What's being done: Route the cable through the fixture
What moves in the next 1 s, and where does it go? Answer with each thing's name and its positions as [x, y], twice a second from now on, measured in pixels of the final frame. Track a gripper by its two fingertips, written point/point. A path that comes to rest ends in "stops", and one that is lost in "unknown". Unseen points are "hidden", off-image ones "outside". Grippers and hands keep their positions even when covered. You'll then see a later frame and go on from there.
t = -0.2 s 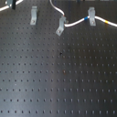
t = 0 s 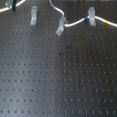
white cable with colored bands: [63, 16] [61, 16] [58, 17]
robot gripper: [14, 11]/[9, 7] outside [27, 3]/[25, 1]

